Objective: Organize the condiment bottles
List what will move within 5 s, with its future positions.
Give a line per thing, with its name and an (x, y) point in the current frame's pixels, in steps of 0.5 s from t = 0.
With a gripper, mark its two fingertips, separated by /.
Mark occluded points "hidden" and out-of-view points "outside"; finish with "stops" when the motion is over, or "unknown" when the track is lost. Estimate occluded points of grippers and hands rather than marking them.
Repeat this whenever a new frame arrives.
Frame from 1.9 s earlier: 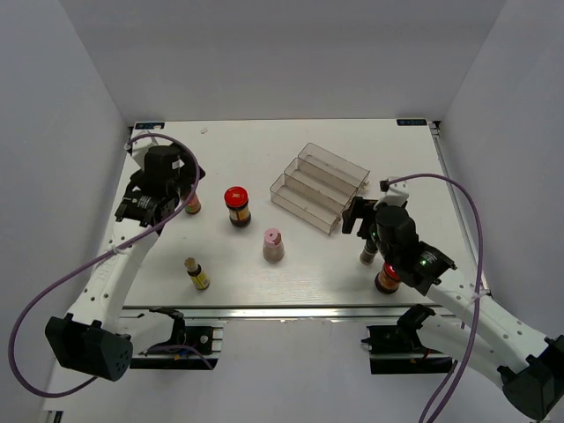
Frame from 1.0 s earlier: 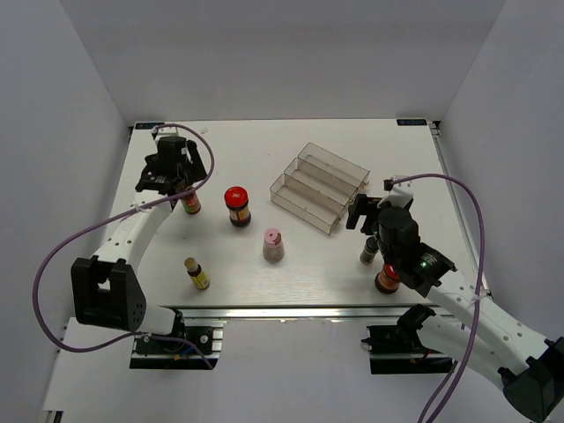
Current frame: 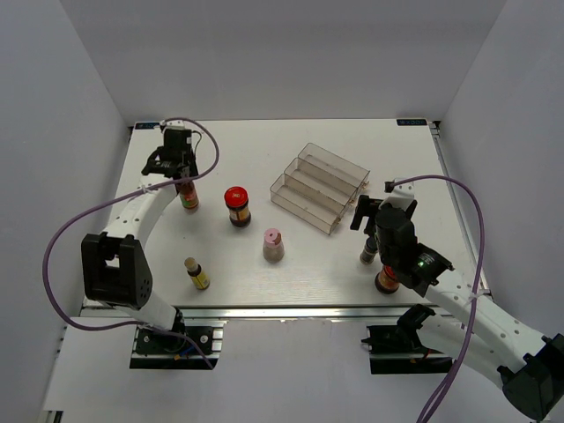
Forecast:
red sauce bottle with yellow cap: (186, 189) (223, 139) (279, 144) (286, 161) (287, 172) (283, 180) stops
robot's left gripper: (175, 174)/(188, 172) (213, 119)/(226, 120) (280, 128)/(292, 134) (290, 144)/(301, 151) (286, 155)/(296, 162) (280, 163)/(291, 169) (268, 145)/(294, 156) (229, 159)/(261, 159) (178, 241)/(208, 225) (179, 271)/(207, 256) (183, 272)/(201, 262)
robot's right gripper: (358, 207)/(388, 210) (363, 205)/(393, 209) (367, 204)/(397, 209) (368, 205)/(398, 210) (369, 207)/(399, 211) (367, 207)/(397, 211) (362, 208)/(391, 211) (331, 217)/(357, 211) (335, 208)/(362, 203) (337, 207)/(364, 203) (340, 207)/(368, 205)

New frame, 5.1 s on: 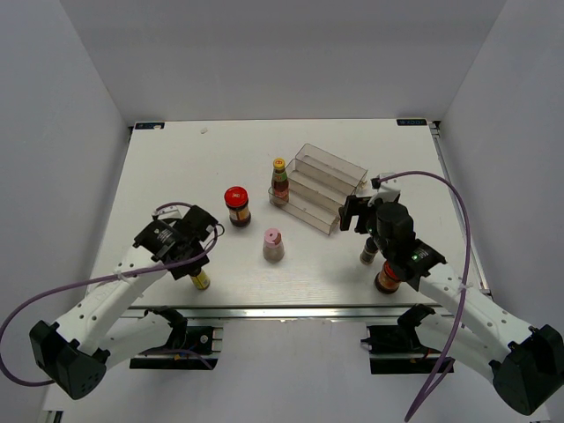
small bottle with yellow label: (197, 274) (199, 271) (223, 208) (279, 182) (305, 187) (323, 197) (328, 204) (327, 207) stops
robot's left gripper: (184, 271)/(199, 263) (189, 269)/(199, 264) (209, 207)/(220, 203) (264, 174)/(275, 173) (312, 175)/(323, 177) (317, 188)/(327, 191) (322, 195)/(331, 198) (321, 198)/(334, 203) (311, 190)/(339, 200) (211, 195)/(241, 188) (219, 196)/(248, 189)
robot's right gripper: (340, 208)/(368, 205) (343, 206)/(371, 204) (346, 205)/(374, 203) (382, 205)/(410, 216) (395, 207)/(423, 220) (395, 210)/(422, 223) (394, 210)/(421, 223) (393, 210)/(420, 223) (390, 211)/(418, 223) stops

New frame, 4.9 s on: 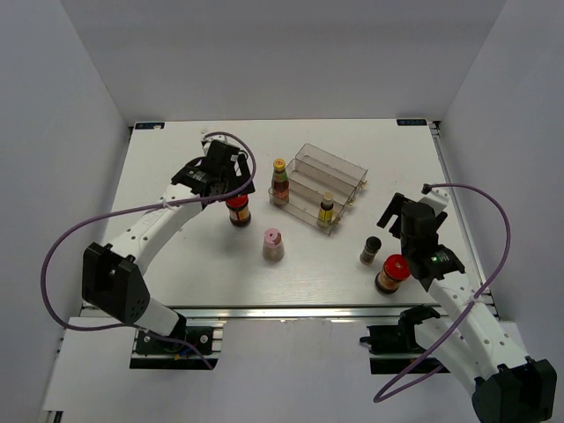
dark jar with red lid: (237, 206) (237, 206) (235, 207) (250, 161) (277, 130) (297, 144) (301, 154) (300, 156) (299, 159) (298, 162) (298, 165)
robot's left gripper: (219, 196)/(247, 188) (221, 202)/(248, 196) (224, 205)/(247, 200) (233, 149)/(257, 145) (265, 126)/(286, 124) (292, 131)/(314, 134) (290, 143)/(311, 147) (290, 144)/(311, 149) (288, 150)/(310, 156) stops

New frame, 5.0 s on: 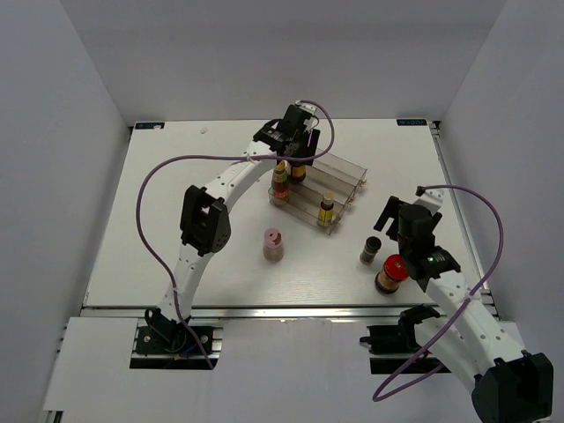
orange-labelled jar with red lid: (393, 274) (393, 274) (393, 274) (393, 274) (393, 274) (393, 274) (396, 273) (398, 247) (378, 195) (349, 174) (346, 181)
robot's left gripper: (287, 153)/(308, 159) (286, 153)/(307, 158) (284, 151)/(309, 157) (285, 135)/(311, 141) (244, 134)/(276, 136) (208, 169)/(240, 163) (204, 178)/(235, 171) (202, 179)/(233, 172) (198, 180)/(229, 173) (193, 180)/(224, 172) (194, 180)/(224, 173)
robot's right gripper: (384, 215)/(411, 224) (384, 218)/(411, 227) (382, 215)/(410, 224) (385, 231)/(413, 243) (385, 253)/(414, 264) (381, 265)/(408, 273) (383, 265)/(408, 272) (387, 235)/(412, 241) (366, 182)/(391, 186) (340, 165)/(361, 168) (338, 171)/(359, 173)

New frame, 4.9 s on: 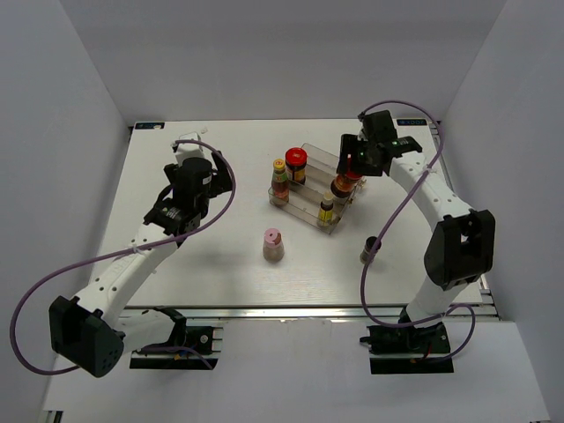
shaker with pink lid: (273, 245) (273, 245) (273, 245) (273, 245) (273, 245) (273, 245) (275, 243) hidden (316, 118) (307, 121) (308, 129)
robot's left gripper: (194, 180)/(224, 172) (197, 181)/(227, 173) (201, 183)/(231, 176) (221, 189)/(249, 183) (251, 227)/(280, 228) (257, 240)/(284, 243) (265, 239)/(281, 242) (279, 191)/(297, 195) (302, 110)/(319, 114) (298, 114)/(313, 120) (300, 131)/(314, 136)
robot's right gripper: (339, 170)/(360, 172) (333, 178)/(354, 179) (328, 177)/(353, 178) (331, 160)/(357, 161) (368, 178)/(396, 185) (379, 197)/(408, 205) (383, 201)/(412, 210) (383, 203)/(413, 212) (392, 194)/(420, 206) stops

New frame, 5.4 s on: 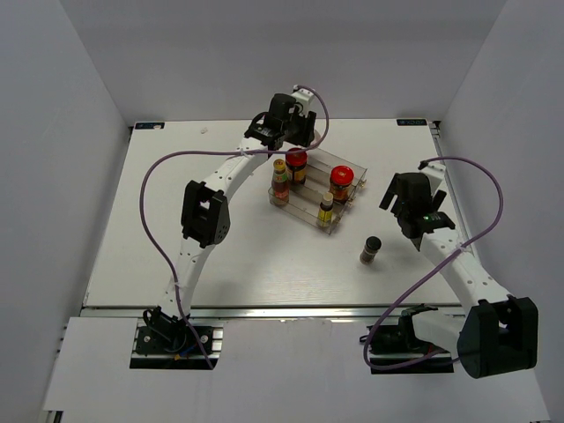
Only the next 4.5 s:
shaker with pink lid: (308, 137) (309, 141) (311, 145) (311, 156) stops
small spice jar with black cap: (370, 250) (370, 250) (370, 250) (370, 250) (370, 250) (370, 250) (370, 250) (373, 235) (378, 206) (373, 159)
robot's left gripper: (300, 133)/(313, 138) (298, 141)/(311, 146) (298, 142)/(312, 148) (295, 142)/(314, 150) (294, 142)/(316, 151) (290, 118)/(315, 127) (231, 171)/(260, 172) (218, 178)/(248, 175) (213, 180)/(243, 176) (203, 181)/(233, 176)
robot's right gripper: (392, 199)/(419, 210) (393, 200)/(420, 211) (392, 201)/(419, 212) (391, 203)/(418, 214) (390, 197)/(417, 207) (380, 201)/(408, 209) (360, 232)/(388, 237) (366, 243)/(380, 246) (368, 217)/(382, 220) (369, 153)/(383, 155)

